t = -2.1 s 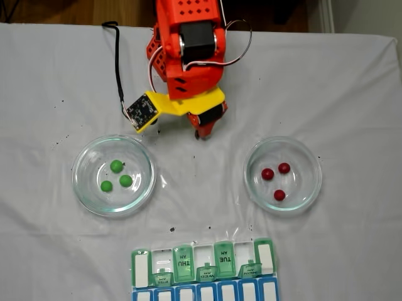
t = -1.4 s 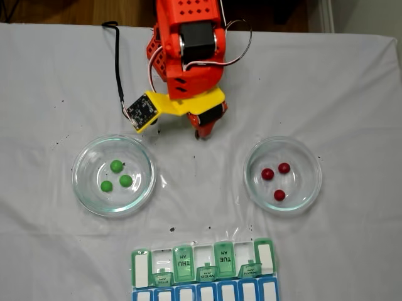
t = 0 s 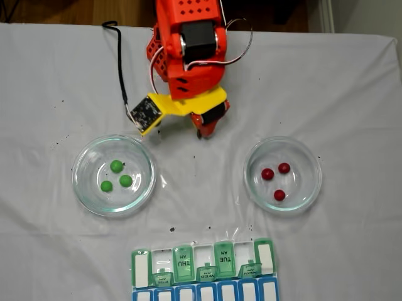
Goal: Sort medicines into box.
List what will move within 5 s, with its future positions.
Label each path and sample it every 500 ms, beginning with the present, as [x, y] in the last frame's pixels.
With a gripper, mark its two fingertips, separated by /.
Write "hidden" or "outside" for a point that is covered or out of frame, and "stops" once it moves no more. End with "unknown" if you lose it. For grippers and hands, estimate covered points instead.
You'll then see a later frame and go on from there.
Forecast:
red pill: [268, 174] [268, 174] [268, 174] [268, 174] [268, 174] hidden hidden hidden hidden hidden [265, 161]
gripper: [194, 130]/[194, 130] [197, 129]/[197, 129] [231, 150]/[231, 150] [277, 163]/[277, 163] [282, 164]/[285, 166] [282, 160]/[295, 170] [281, 155]/[299, 174] [278, 157]/[294, 176] [272, 154]/[286, 169] [270, 145]/[282, 158] [271, 142]/[278, 150]

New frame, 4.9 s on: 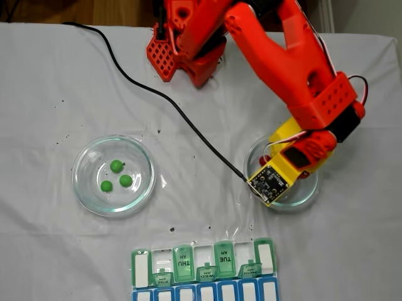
gripper: [270, 143]/[281, 154] [271, 142]/[275, 147] [272, 154]/[277, 159] [271, 187]/[276, 193] [232, 228]/[236, 235] [233, 246]/[237, 253] [241, 256]/[244, 262] [249, 245]/[253, 252] [259, 245]/[263, 251] [248, 252]/[252, 258] [246, 246]/[258, 267]

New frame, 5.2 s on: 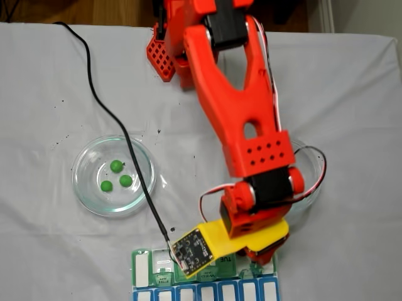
gripper: [246, 241]/[258, 262] [272, 197]/[272, 197] [274, 155]/[278, 157] [274, 163]/[287, 176] [268, 160]/[279, 173] [275, 156]/[289, 172] [272, 156]/[286, 173] [270, 148]/[284, 166] [275, 139]/[290, 161] [271, 135]/[281, 151] [270, 131]/[274, 136]

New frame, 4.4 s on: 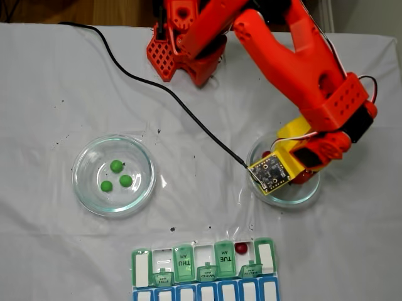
gripper: [272, 136]/[283, 155] [270, 131]/[274, 136] [267, 148]/[271, 154] [258, 177]/[262, 183] [215, 227]/[219, 234] [202, 247]/[205, 254] [201, 248]/[209, 268] [223, 243]/[230, 255] [269, 164]/[269, 164] [269, 171]/[275, 172] [260, 160]/[274, 160]

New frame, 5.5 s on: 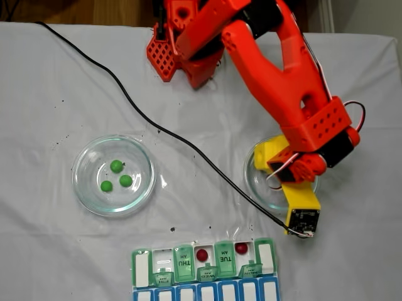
gripper: [257, 159]/[275, 160] [259, 155]/[266, 156] [266, 179]/[273, 183] [228, 220]/[234, 228] [174, 246]/[178, 255] [164, 255]/[167, 263] [159, 258]/[162, 266] [159, 260]/[162, 269] [164, 268]/[167, 277] [158, 274]/[165, 294] [147, 243]/[148, 244]

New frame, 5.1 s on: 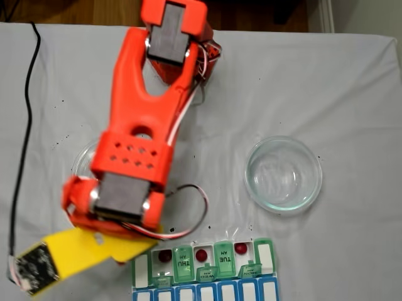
green pill: hidden hidden [126, 181] hidden hidden hidden hidden hidden hidden hidden [130, 206]
gripper: [136, 236]/[136, 236] [130, 184]/[130, 184] [114, 179]/[115, 180] [120, 174]/[130, 188] [123, 176]/[132, 191] [124, 181]/[133, 194] [124, 182]/[131, 193] [126, 180]/[133, 191] [126, 185]/[130, 191] [124, 186]/[128, 192] [145, 219]/[148, 225]

